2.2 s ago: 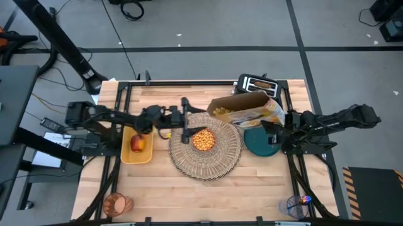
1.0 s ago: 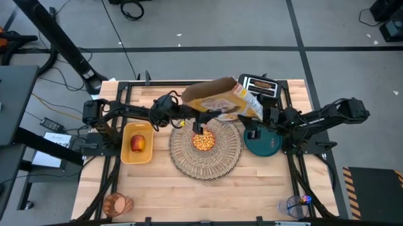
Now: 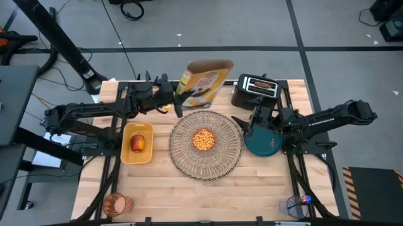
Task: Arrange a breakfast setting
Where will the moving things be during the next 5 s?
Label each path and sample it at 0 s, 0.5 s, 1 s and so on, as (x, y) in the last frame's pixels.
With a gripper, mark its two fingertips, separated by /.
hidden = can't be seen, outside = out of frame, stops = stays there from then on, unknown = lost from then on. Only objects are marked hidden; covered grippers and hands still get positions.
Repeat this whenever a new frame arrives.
yellow cereal box: (203, 84) (184, 88) (159, 83) (145, 81) (138, 81) (137, 82) stops
robot's left gripper: (191, 86)/(194, 91) (176, 95)/(176, 95) (155, 92)/(156, 92) (142, 90)/(143, 90) (141, 90)/(145, 91) (136, 97)/(146, 98) (134, 105)/(144, 106) (133, 115)/(143, 117) (137, 142)/(147, 145) (134, 143)/(144, 146) (130, 140)/(143, 142)
robot's right gripper: (231, 116)/(237, 100) (231, 119)/(237, 102) (229, 121)/(234, 104) (229, 121)/(234, 104) (228, 121)/(233, 105) (228, 120)/(233, 105) (228, 117)/(234, 102) (227, 118)/(233, 103) (227, 121)/(232, 106) (227, 121)/(232, 106) (227, 126)/(230, 111)

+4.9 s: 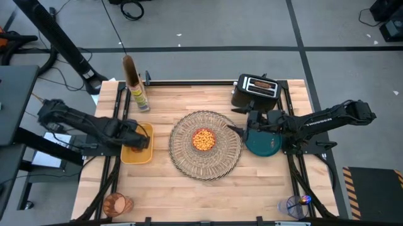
red apple: (138, 143) (138, 143) (138, 143) (140, 141) (142, 139) (143, 134) (145, 130) (150, 125) (157, 120) (163, 115) (177, 112)
yellow rectangular tray: (137, 143) (137, 143) (137, 143) (138, 143) (138, 143) (141, 139) (142, 136) (143, 135) (143, 134) stops
robot's left gripper: (130, 141)/(143, 143) (128, 139)/(142, 139) (133, 143)/(146, 145) (136, 143)/(149, 145) (137, 143)/(150, 144) (141, 137)/(153, 138) (139, 135)/(152, 136) (140, 131)/(152, 131) (142, 130)/(153, 130) (158, 119)/(168, 123) (177, 114)/(187, 119)
robot's right gripper: (227, 125)/(230, 110) (227, 130)/(230, 115) (227, 133)/(229, 117) (227, 133)/(229, 117) (227, 134)/(229, 118) (227, 136)/(229, 120) stops

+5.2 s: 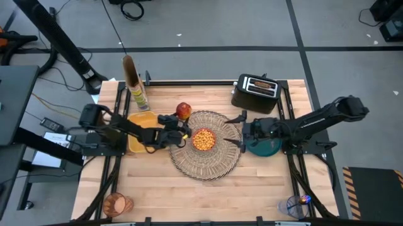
red apple: (183, 111) (186, 112) (187, 112) (189, 112) (191, 109) (193, 112) (194, 116) (195, 117) (195, 117) stops
robot's left gripper: (179, 113)/(189, 118) (182, 113)/(192, 117) (183, 114)/(193, 119) (184, 114)/(194, 118) (187, 111)/(197, 116) (189, 114)/(198, 122) (189, 114)/(198, 122) (190, 115)/(199, 124) (190, 115)/(199, 124) (189, 115)/(198, 125) (185, 118)/(193, 128)
robot's right gripper: (223, 138)/(224, 123) (222, 139)/(223, 123) (222, 139)/(223, 123) (221, 137)/(223, 121) (215, 125)/(217, 113) (197, 117)/(198, 109) (196, 116)/(197, 108) (195, 116)/(196, 110) (196, 113)/(196, 113) stops

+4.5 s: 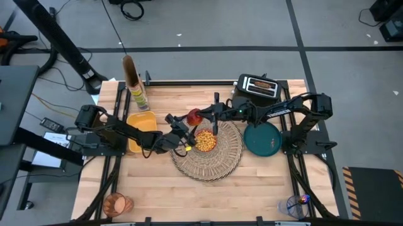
robot's left gripper: (189, 115)/(198, 125) (185, 118)/(193, 128) (178, 121)/(186, 132) stops
robot's right gripper: (196, 112)/(196, 112) (195, 112)/(196, 111) (189, 115)/(189, 115) (189, 116)/(189, 116) (188, 117)/(189, 115) (188, 116)/(189, 111) (207, 123)/(208, 117) (246, 142)/(249, 138) (246, 151)/(248, 146) (250, 149)/(250, 148) (252, 149)/(252, 148)

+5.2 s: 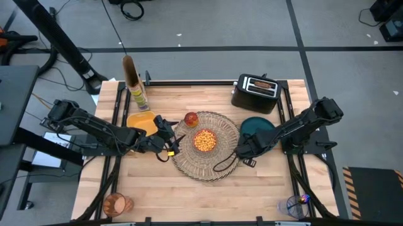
teal plate: (258, 134) (256, 134) (258, 136) (256, 146) (238, 157) (220, 169) (198, 175) (187, 171) (184, 165) stops
robot's right gripper: (253, 150)/(253, 149) (255, 151)/(255, 150) (263, 154)/(263, 153) (266, 162)/(266, 161) (265, 178)/(265, 177) (239, 180)/(239, 179) (216, 183)/(216, 183) (203, 175)/(202, 175) (203, 174)/(201, 173) (208, 161)/(205, 155) (240, 97)/(243, 89)

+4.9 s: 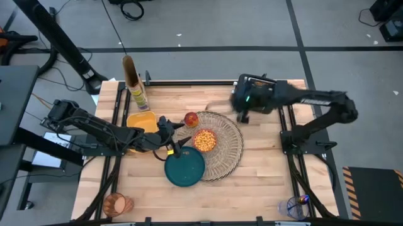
slice of toast: (263, 86) (263, 86) (262, 86) (262, 85) hidden hidden (192, 163) (190, 162) (186, 162) stops
robot's left gripper: (185, 125)/(192, 137) (185, 125)/(191, 137) (185, 125)/(191, 137) (185, 125)/(191, 137) (184, 118)/(190, 131) (177, 104)/(184, 117) (179, 117)/(184, 131) (175, 125)/(177, 141) (175, 126)/(177, 142) (187, 136)/(189, 152) (197, 135)/(200, 151)
robot's right gripper: (231, 107)/(232, 99) (258, 86)/(261, 80) (261, 87)/(263, 82) (261, 85)/(261, 85) (264, 76)/(264, 76) (235, 101)/(235, 100) (205, 153)/(205, 153) (191, 166)/(190, 165) (195, 168)/(193, 161) (230, 176)/(228, 167) (280, 180)/(282, 171)

